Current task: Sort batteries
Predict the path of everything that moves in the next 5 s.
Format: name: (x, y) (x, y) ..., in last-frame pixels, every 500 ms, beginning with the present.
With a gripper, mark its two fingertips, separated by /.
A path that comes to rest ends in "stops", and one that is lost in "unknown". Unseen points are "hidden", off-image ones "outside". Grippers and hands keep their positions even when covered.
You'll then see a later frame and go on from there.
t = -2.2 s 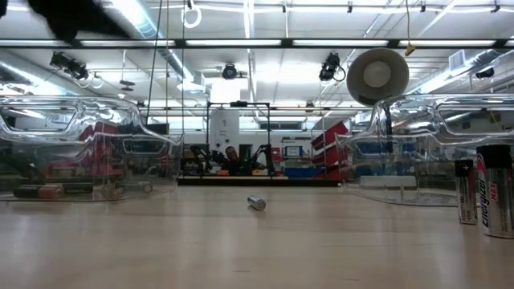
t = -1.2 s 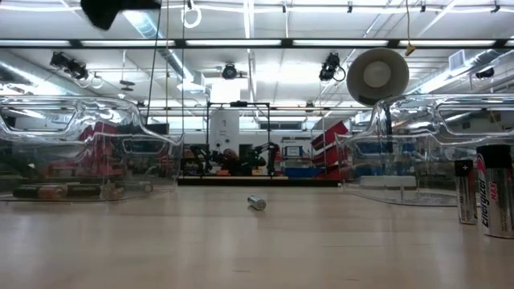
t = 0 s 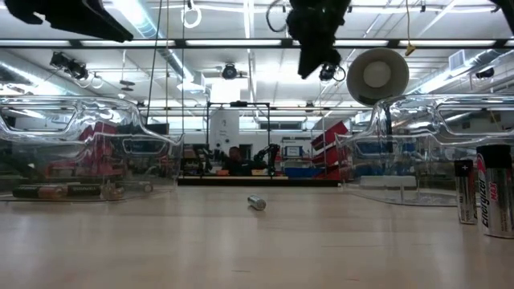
small silver Energizer battery: (256, 202) (256, 202) (256, 202) (256, 202) (256, 202) (256, 202) (256, 202) (256, 202) (310, 201) (262, 199) (185, 198)
robot's left gripper: (132, 38)/(125, 39) (133, 36)/(123, 40) (131, 39)/(119, 38) (129, 48)/(119, 42) (137, 56)/(125, 50) (140, 51)/(132, 45) (140, 52)/(131, 47) stops
robot's right gripper: (298, 67)/(301, 70) (263, 5)/(262, 10) (241, 23)/(247, 34) (222, 46)/(230, 58) (238, 102)/(247, 109) (224, 126)/(239, 133) (245, 162)/(255, 163) (246, 165)/(255, 165) (255, 183)/(265, 182) (248, 170)/(257, 170) (190, 89)/(196, 92)

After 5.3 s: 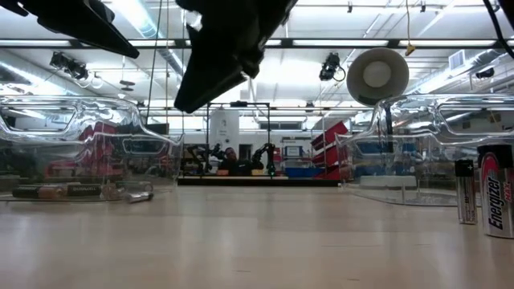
small silver Energizer battery: (139, 197) (199, 199) (260, 202) (353, 204) (422, 206) stops
robot's left gripper: (137, 55)/(127, 49) (138, 54)/(129, 47) (141, 51)/(133, 45) (142, 50)/(135, 44) (144, 49)/(137, 46) (147, 61)/(140, 63) (150, 57)/(144, 57) (154, 53)/(150, 53) (155, 53)/(152, 52) (160, 50)/(157, 51) (161, 51)/(159, 52)
robot's right gripper: (176, 90)/(184, 93) (165, 124)/(172, 124) (169, 186)/(171, 185) (241, 115)/(243, 116) (334, 93)/(327, 95) (436, 80)/(424, 82) outside/(500, 38) outside outside outside outside

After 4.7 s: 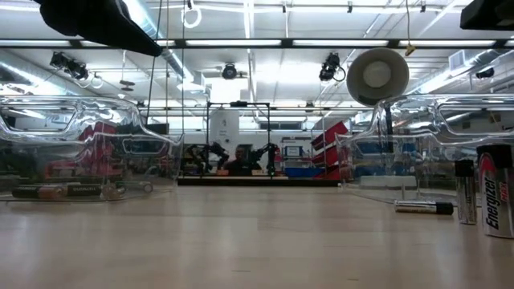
small silver Energizer battery: hidden hidden hidden hidden hidden hidden hidden hidden hidden (380, 51) (379, 132)
robot's right gripper: outside outside outside outside outside outside outside outside outside (354, 18)/(355, 19) (379, 109)/(380, 109)

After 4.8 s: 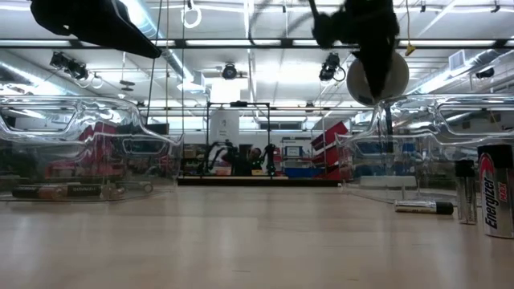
small silver Energizer battery: (379, 111) (378, 163) (362, 173) (384, 187) stops
Energizer Max AA battery: (497, 191) (497, 191) (497, 191) (497, 191) (497, 191) (497, 191) (497, 191) (497, 191) (497, 191) (488, 186) (474, 179)
robot's right gripper: (380, 83)/(380, 83) (380, 132)/(380, 132) (365, 138)/(366, 139) (361, 83)/(362, 86) outside outside outside/(484, 80) outside/(473, 104) outside/(486, 132) outside/(491, 132) (485, 132)/(474, 133)

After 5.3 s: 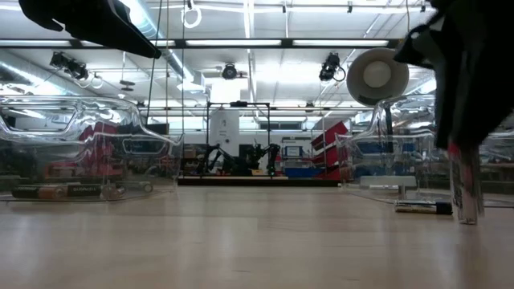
Energizer Max AA battery: (465, 174) (418, 92) (383, 44) (396, 128) (398, 166) (398, 191) stops
robot's right gripper: (470, 110)/(460, 113) outside (384, 11)/(383, 12) (395, 107)/(395, 108) (397, 135)/(397, 137) (386, 73)/(387, 82) outside outside outside outside outside

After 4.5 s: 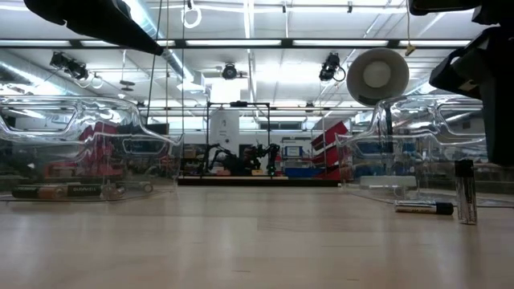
small silver Energizer battery: hidden hidden hidden hidden hidden hidden (499, 200) (478, 220) stops
robot's right gripper: outside outside outside outside outside outside outside outside/(506, 86) (489, 86)/(440, 96) (511, 135)/(456, 135) (501, 150)/(450, 147)

